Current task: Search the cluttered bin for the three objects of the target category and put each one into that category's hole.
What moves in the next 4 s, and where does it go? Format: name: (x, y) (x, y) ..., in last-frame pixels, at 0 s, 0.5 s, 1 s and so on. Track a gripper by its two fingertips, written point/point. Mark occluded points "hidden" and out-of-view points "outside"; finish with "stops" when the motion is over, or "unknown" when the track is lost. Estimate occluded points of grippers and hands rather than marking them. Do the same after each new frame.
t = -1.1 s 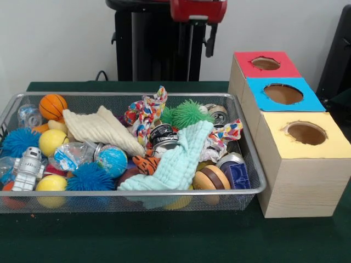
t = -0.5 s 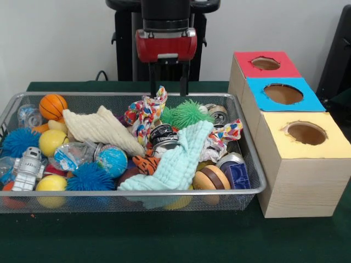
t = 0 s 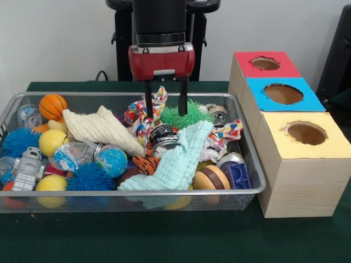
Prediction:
robot gripper: (150, 117)/(183, 116) (168, 157)/(203, 153) (157, 193)/(194, 190) (174, 189)/(209, 185) (252, 153)/(283, 147) (253, 135)/(281, 131) (225, 130)/(252, 129) (210, 123)/(236, 122) (207, 119)/(232, 118)

